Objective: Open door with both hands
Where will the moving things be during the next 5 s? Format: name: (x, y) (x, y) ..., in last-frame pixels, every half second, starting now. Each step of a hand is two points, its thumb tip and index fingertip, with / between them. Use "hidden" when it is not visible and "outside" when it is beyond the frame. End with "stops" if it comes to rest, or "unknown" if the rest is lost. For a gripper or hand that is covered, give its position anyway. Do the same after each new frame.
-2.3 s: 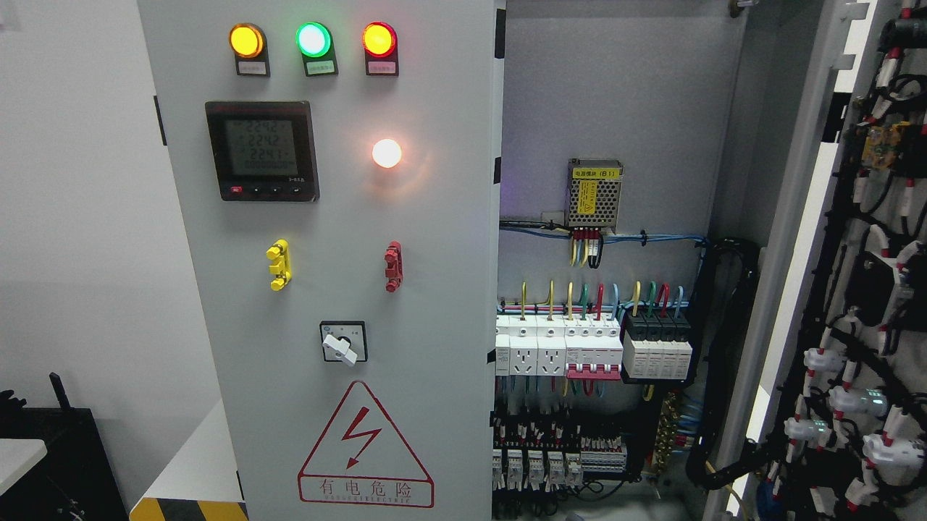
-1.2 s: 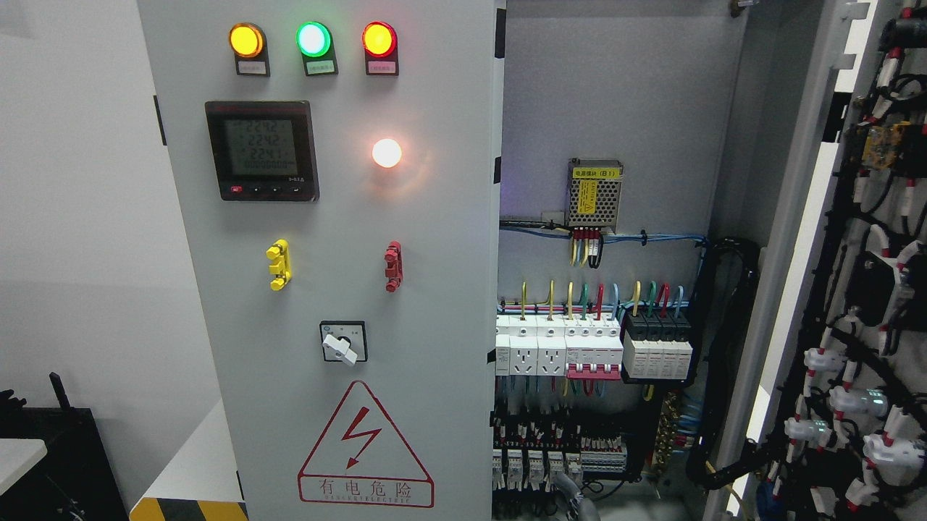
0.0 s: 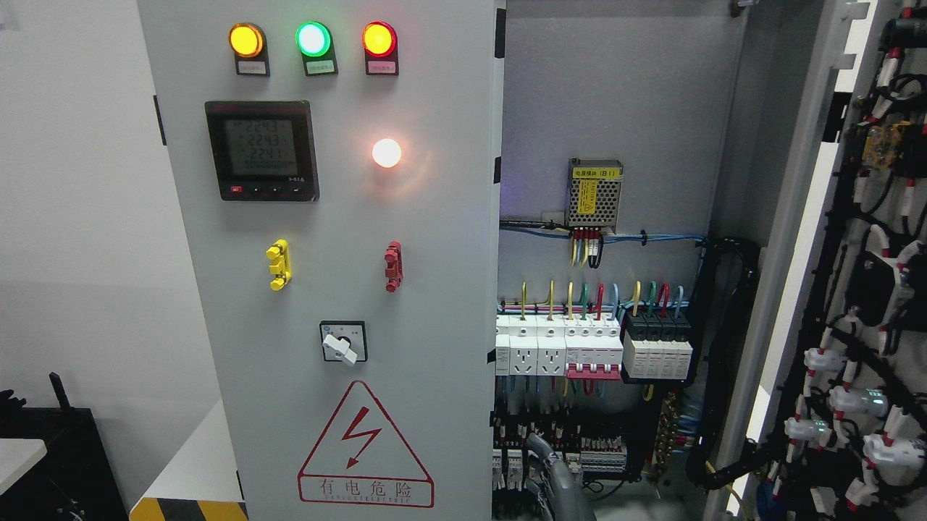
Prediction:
right robot hand: (553, 459)/(530, 436) (550, 444)/(527, 421) (548, 435)/(526, 414) (546, 427)/(525, 407) (545, 420)/(523, 399) (543, 414)/(523, 396) (542, 408)/(522, 391) (541, 404)/(520, 387) (537, 402)/(516, 386) (527, 404)/(503, 386) (526, 398)/(498, 379)

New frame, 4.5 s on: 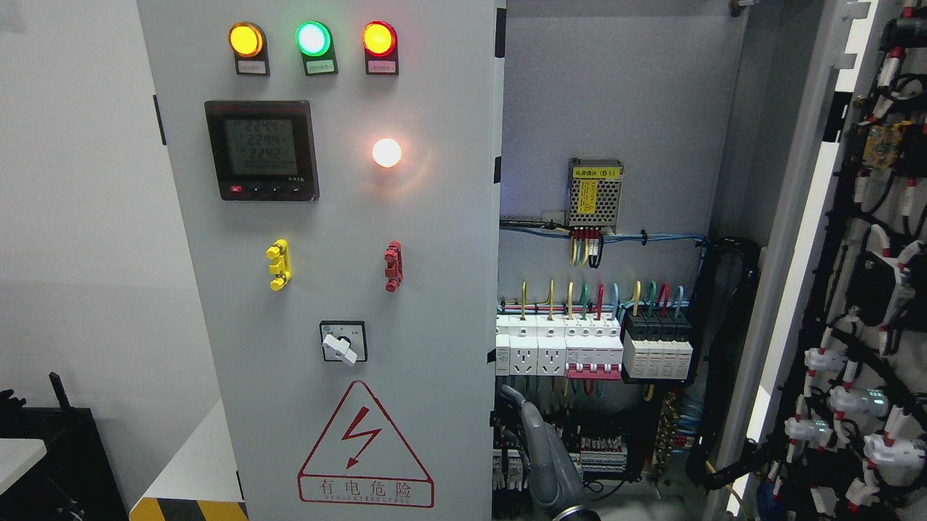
right robot hand: (527, 404)/(503, 386) (526, 398)/(498, 379) (525, 395)/(496, 378) (525, 395)/(494, 379) (527, 394)/(492, 379) (525, 393)/(491, 378) (517, 395)/(485, 382) (514, 395)/(482, 384) (512, 397)/(481, 388) stops

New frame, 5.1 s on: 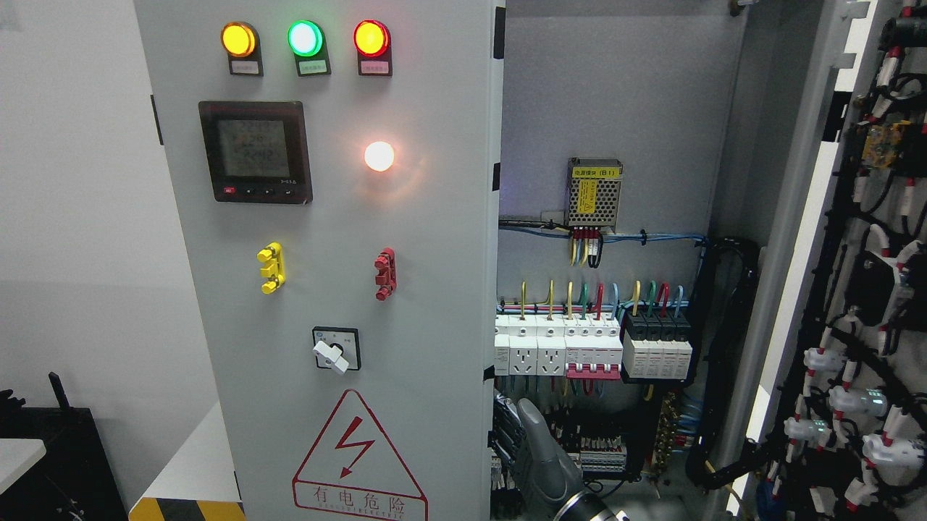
right robot hand: (523, 399)/(485, 392) (516, 402)/(481, 395) (510, 404)/(477, 398) (510, 409)/(476, 403) (512, 405)/(476, 400) (509, 400)/(473, 397) (500, 403)/(465, 402) (495, 408)/(461, 409) (495, 414)/(461, 414) (495, 418)/(459, 418) (493, 422)/(457, 422)

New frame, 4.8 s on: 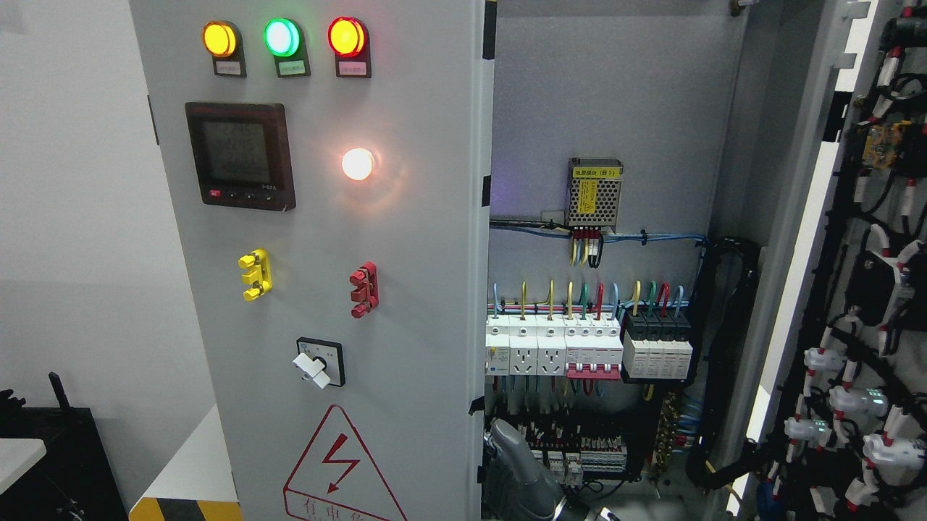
gray cabinet door with indicator lights and meter: (327, 252) (325, 252) (323, 252) (320, 252) (318, 252) (314, 252) (309, 252) (304, 252) (300, 252) (297, 252) (287, 252)
right robot hand: (494, 420)/(458, 420) (492, 425)/(455, 425) (490, 431)/(452, 431) (487, 436)/(447, 436) (482, 441)/(441, 441) (475, 446)/(434, 447) (468, 451)/(425, 453) (461, 456)/(417, 459) (452, 453)/(407, 457) (446, 443)/(400, 451) (446, 447)/(396, 456)

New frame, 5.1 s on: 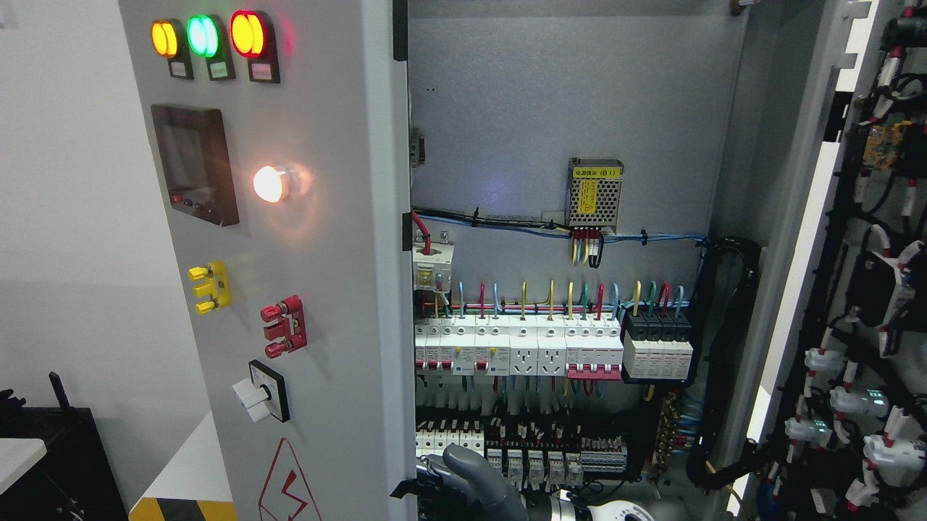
gray cabinet door with indicator lights and meter: (284, 252) (281, 252) (276, 252) (266, 252) (253, 252) (246, 252) (239, 252) (230, 252) (222, 252) (216, 252) (210, 252)
right robot hand: (446, 449)/(395, 457) (442, 454)/(390, 463) (437, 451)/(383, 462) (425, 449)/(370, 462) (413, 446)/(359, 462) (403, 441)/(348, 458) (391, 436)/(336, 454) (379, 437)/(323, 452) (370, 438)/(312, 453) (362, 438)/(302, 452) (354, 437)/(292, 452)

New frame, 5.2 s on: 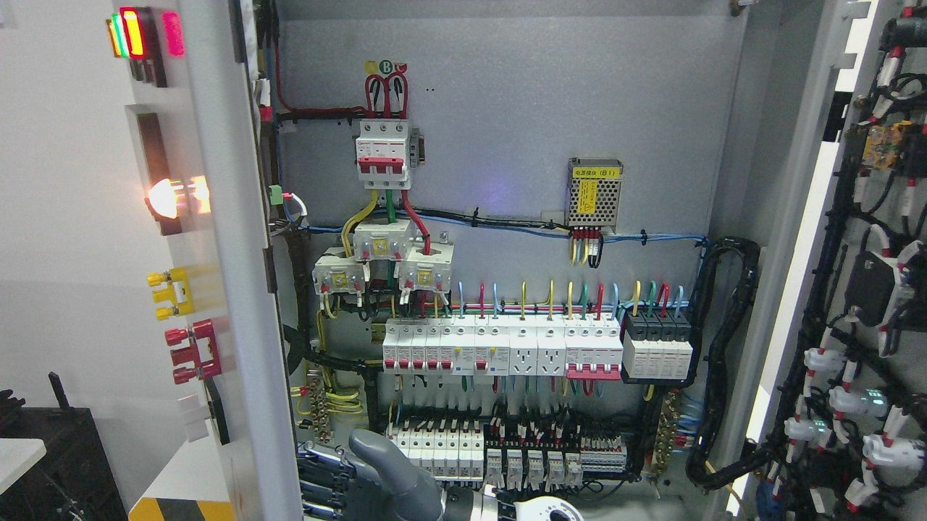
gray cabinet door with indicator lights and meter: (207, 252) (194, 252) (180, 252) (159, 252) (140, 254) (122, 255) (110, 257) (103, 258) (98, 261) (92, 265) (87, 269)
right robot hand: (350, 437)/(288, 452) (340, 450)/(267, 461) (329, 459)/(245, 466) (314, 460)/(220, 467) (304, 458)/(202, 472) (289, 462)/(181, 480) (278, 467)/(171, 484) (270, 469)/(165, 487) (263, 472)/(159, 489) (255, 476)/(152, 494) (246, 480)/(144, 499)

